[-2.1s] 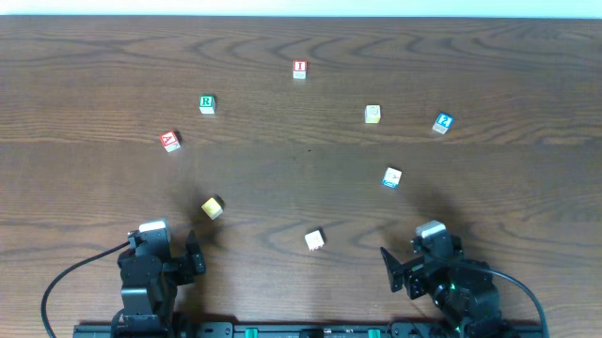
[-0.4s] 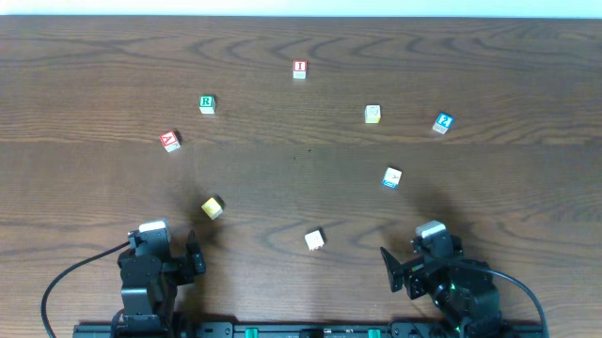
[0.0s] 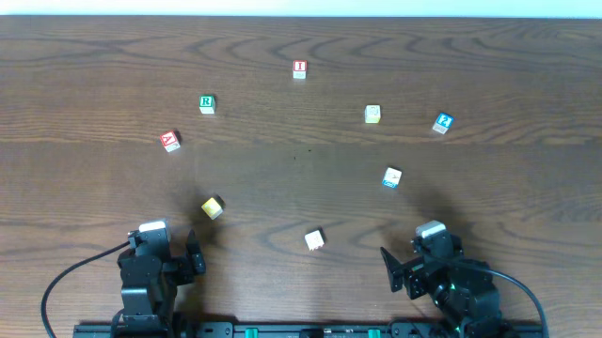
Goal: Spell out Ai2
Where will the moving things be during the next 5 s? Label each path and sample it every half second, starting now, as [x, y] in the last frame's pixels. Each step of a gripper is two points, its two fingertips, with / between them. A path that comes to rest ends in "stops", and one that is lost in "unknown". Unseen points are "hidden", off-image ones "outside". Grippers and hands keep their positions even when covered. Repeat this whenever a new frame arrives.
robot's right gripper: [383, 250]/[426, 232] [382, 230]/[425, 218] [373, 217]/[401, 206] [330, 176]/[360, 167] [283, 96]/[321, 87] [267, 34]/[309, 30] [279, 65]/[316, 62] [287, 65]/[318, 63] [290, 70]/[308, 69] [293, 70]/[306, 69] [297, 71]/[308, 71]

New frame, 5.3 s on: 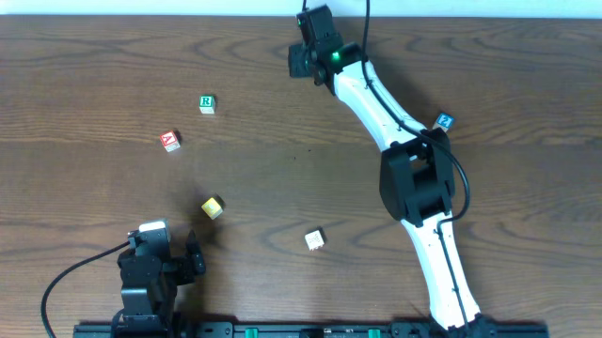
robot's right gripper: [297, 58]/[307, 58] [299, 76]/[309, 76] [297, 102]/[308, 101] [297, 147]/[307, 146] [310, 149]/[320, 149] [307, 148]/[317, 148] [305, 149]/[319, 150] [302, 149]/[320, 150] [301, 148]/[319, 148] [298, 147]/[319, 147] [296, 148]/[317, 147]

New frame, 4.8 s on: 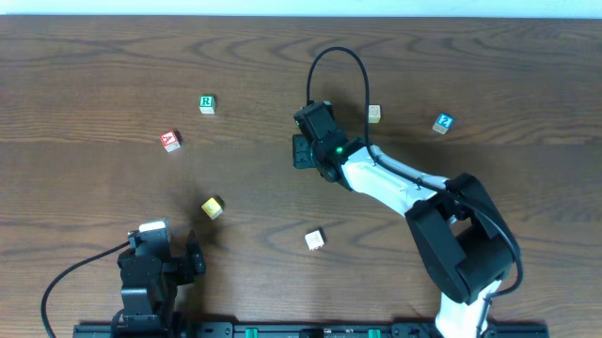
blue number 2 block: [443, 123] [443, 123] [443, 123] [443, 123] [443, 123] [443, 123] [443, 123] [439, 119] [435, 114] hidden hidden
robot's right gripper: [297, 147]/[318, 147] [298, 143]/[326, 141] [361, 81]/[406, 88] [418, 89]/[460, 106] [431, 105]/[465, 126] [427, 112]/[457, 130] [437, 118]/[451, 127] [439, 118]/[448, 123] [412, 74]/[421, 78] [325, 108]/[335, 109] [330, 138]/[340, 140]

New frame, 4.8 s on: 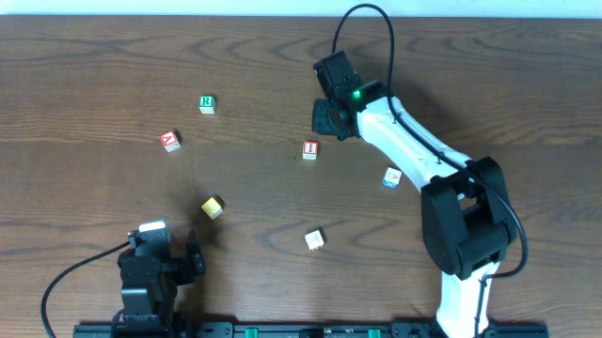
robot's right gripper: [325, 124]/[335, 125] [324, 142]/[334, 144] [324, 147]/[334, 148] [324, 148]/[334, 149] [320, 149]/[330, 151] [317, 150]/[332, 152] [317, 143]/[333, 145] [343, 137]/[343, 137] [346, 155]/[346, 155] [335, 153]/[335, 153] [333, 150]/[333, 150]

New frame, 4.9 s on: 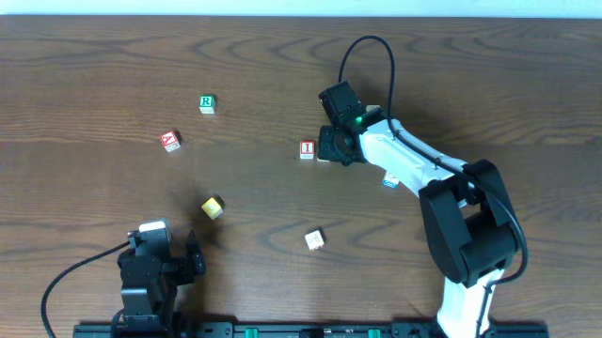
robot's left gripper: [151, 231]/[197, 227] [151, 230]/[197, 227] [151, 230]/[197, 227] [151, 230]/[197, 227] [151, 230]/[197, 227] [151, 230]/[197, 227] [161, 220]/[206, 217] [165, 218]/[209, 215] [161, 199]/[204, 195] [132, 169]/[182, 157] [136, 135]/[183, 134]
robot's right gripper: [334, 151]/[334, 151] [332, 147]/[332, 147] [332, 144]/[332, 144] [412, 138]/[412, 138] [437, 207]/[441, 207] [407, 227]/[451, 240] stops

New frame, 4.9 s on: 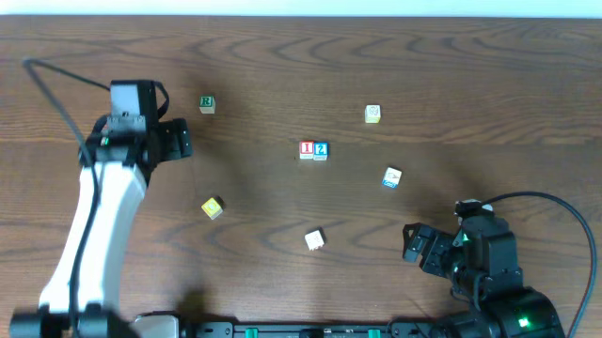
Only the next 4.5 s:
robot's left gripper: [134, 131]/[183, 126] [148, 119]/[188, 138] [154, 115]/[186, 139] [153, 109]/[184, 133] [142, 103]/[175, 125] [151, 110]/[175, 124] [149, 115]/[178, 125] [151, 125]/[175, 127] [152, 126]/[173, 124] [158, 126]/[168, 124]

